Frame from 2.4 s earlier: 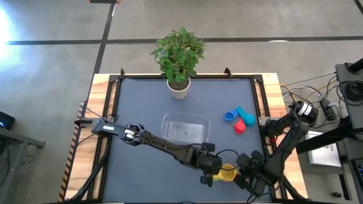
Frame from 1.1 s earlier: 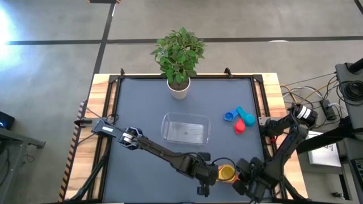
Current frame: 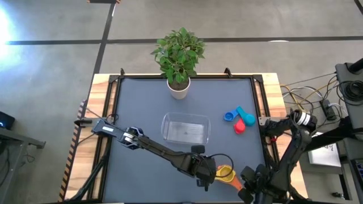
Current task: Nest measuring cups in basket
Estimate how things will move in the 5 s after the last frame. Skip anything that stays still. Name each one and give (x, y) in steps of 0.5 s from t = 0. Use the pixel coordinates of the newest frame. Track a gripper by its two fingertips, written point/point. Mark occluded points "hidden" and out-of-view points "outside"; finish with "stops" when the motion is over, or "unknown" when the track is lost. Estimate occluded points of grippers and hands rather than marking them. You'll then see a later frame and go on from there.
yellow measuring cup: (222, 173) (222, 173) (221, 171) (220, 169) (218, 168) stops
orange measuring cup: (229, 177) (229, 177) (225, 175) (222, 172) (220, 169) (217, 166) stops
robot's left gripper: (207, 163)/(207, 166) (207, 168)/(207, 171) (209, 173)/(209, 176) (212, 175)/(212, 177) (211, 171)/(211, 174) (210, 172)/(210, 175) (207, 155)/(207, 158) (187, 138)/(188, 140) (185, 139)/(185, 142) (183, 145)/(183, 147) (182, 148)/(182, 150)
robot's right gripper: (247, 184)/(247, 183) (245, 189)/(246, 188) (237, 187)/(238, 186) (225, 183)/(225, 182) (227, 177)/(228, 176) (230, 147)/(230, 147) (239, 124)/(239, 124) (240, 112)/(240, 112) (235, 106)/(241, 102) (233, 108)/(242, 105) (235, 108)/(240, 107)

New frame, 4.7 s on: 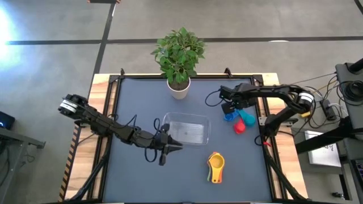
teal measuring cup: (247, 117) (249, 117) (238, 122) (224, 129) (216, 160) (214, 158) (213, 162) stops
robot's right gripper: (234, 108)/(242, 106) (237, 108)/(239, 107) (238, 110)/(238, 110) (210, 124)/(210, 124) (201, 161)/(201, 161) (201, 163)/(201, 162) (205, 160)/(206, 154) (224, 129)/(227, 123) (239, 124)/(241, 119) (239, 130)/(244, 125) (235, 131)/(245, 124)

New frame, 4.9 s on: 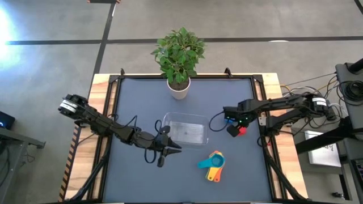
red measuring cup: (242, 126) (241, 126) (232, 126) (219, 136) (208, 153) (203, 162) (203, 164) (196, 176) (177, 185) (177, 186) hidden
robot's left gripper: (182, 149)/(181, 151) (182, 149)/(181, 151) (182, 149)/(181, 151) (184, 146)/(183, 149) (196, 141)/(195, 150) (201, 142)/(200, 150) (199, 144)/(199, 148) (196, 152)/(196, 152) (191, 163)/(191, 163) (176, 179)/(174, 183) (182, 185)/(172, 192)
robot's right gripper: (236, 131)/(245, 123) (239, 131)/(245, 126) (231, 131)/(236, 126) (218, 142)/(217, 136) (211, 161)/(205, 154) (206, 169)/(200, 163) (206, 169)/(200, 162) (212, 162)/(206, 150) (210, 150)/(211, 139) (206, 159)/(206, 146) (204, 159)/(203, 146)

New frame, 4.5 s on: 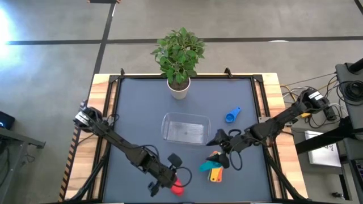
red measuring cup: (177, 186) hidden hidden hidden hidden hidden (177, 167) (181, 168) (183, 168) (187, 166) (198, 159)
robot's left gripper: (176, 179)/(174, 183) (182, 185)/(172, 192) (183, 184)/(173, 190) (185, 182)/(177, 188) (189, 176)/(182, 183) (191, 170)/(185, 180) (182, 161)/(174, 172) (186, 164)/(179, 174) (187, 164)/(179, 175) (189, 159)/(180, 173) (184, 145)/(179, 160)
robot's right gripper: (206, 159)/(206, 146) (204, 159)/(203, 146) (203, 159)/(203, 145) (203, 158)/(202, 143) (204, 159)/(203, 144) (206, 165)/(203, 149) (195, 164)/(191, 147) (186, 172)/(179, 155) (183, 168)/(181, 162) (185, 170)/(185, 170) (203, 170)/(203, 170)

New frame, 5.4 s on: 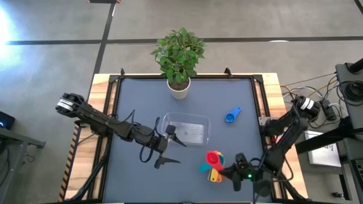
red measuring cup: (215, 160) (218, 162) (220, 164) stops
robot's left gripper: (186, 147)/(181, 162) (187, 148)/(181, 162) (187, 148)/(181, 162) (187, 148)/(181, 162) (187, 148)/(181, 162) (191, 152)/(186, 166) (195, 156)/(191, 169) (198, 160)/(195, 168) (195, 160)/(193, 168) (195, 162)/(192, 170) (194, 163)/(191, 171)
robot's right gripper: (219, 172)/(219, 172) (224, 173)/(224, 173) (224, 174)/(225, 173) (226, 172)/(228, 168) (231, 161)/(234, 156) (225, 163)/(226, 158) (226, 165)/(226, 165) (228, 142)/(228, 142) (232, 117)/(232, 117) (238, 115)/(237, 108) (238, 118)/(235, 109)

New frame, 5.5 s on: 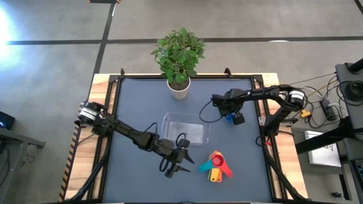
blue measuring cup: (231, 116) (230, 116) (228, 117) (227, 117) (225, 117) (224, 116) (226, 117) (227, 132) (222, 153) (220, 158) (217, 163)
robot's right gripper: (237, 114)/(234, 105) (235, 117)/(233, 110) (235, 116)/(234, 109) (232, 117)/(230, 109) (231, 118)/(229, 110) (230, 118)/(229, 113) (233, 118)/(234, 114) (232, 140)/(234, 137) (226, 167)/(229, 163) (227, 172)/(230, 167) (224, 172)/(229, 166)

